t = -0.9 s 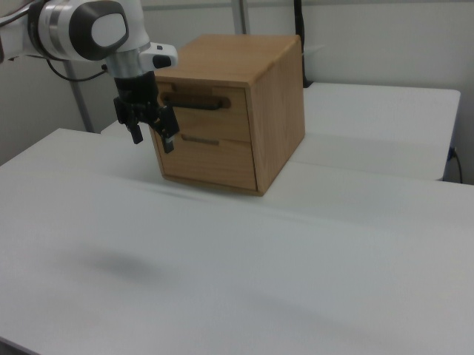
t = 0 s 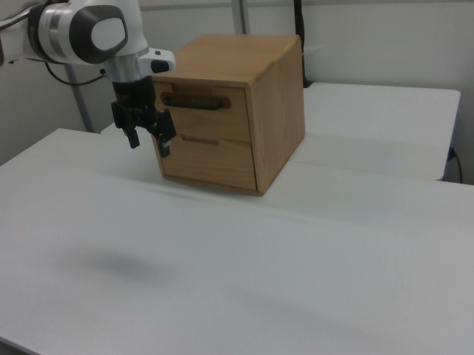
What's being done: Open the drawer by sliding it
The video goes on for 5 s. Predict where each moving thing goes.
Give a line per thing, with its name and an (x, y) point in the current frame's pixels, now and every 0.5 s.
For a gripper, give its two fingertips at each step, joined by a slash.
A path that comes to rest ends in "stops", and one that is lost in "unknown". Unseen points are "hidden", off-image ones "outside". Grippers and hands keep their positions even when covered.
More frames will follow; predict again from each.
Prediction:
wooden drawer with black handle: (213, 95) (213, 95) (213, 95) (212, 96) (210, 98) (209, 100) (204, 107) (197, 114) (190, 121) (183, 129) (182, 130)
gripper: (166, 156)/(138, 148) (180, 146)/(170, 127) (185, 123)/(190, 98) (184, 122)/(189, 106) (189, 113)/(191, 106) (182, 113)/(184, 106) (178, 119)/(179, 113) (166, 130)/(167, 123) (161, 135)/(162, 129) (153, 144)/(155, 138) (149, 149)/(151, 142)

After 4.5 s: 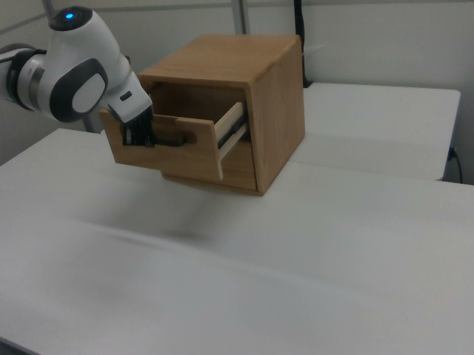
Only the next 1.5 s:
gripper: (152, 145)/(154, 139) (150, 149)/(151, 143) (152, 147)/(157, 124) (132, 154)/(127, 126)

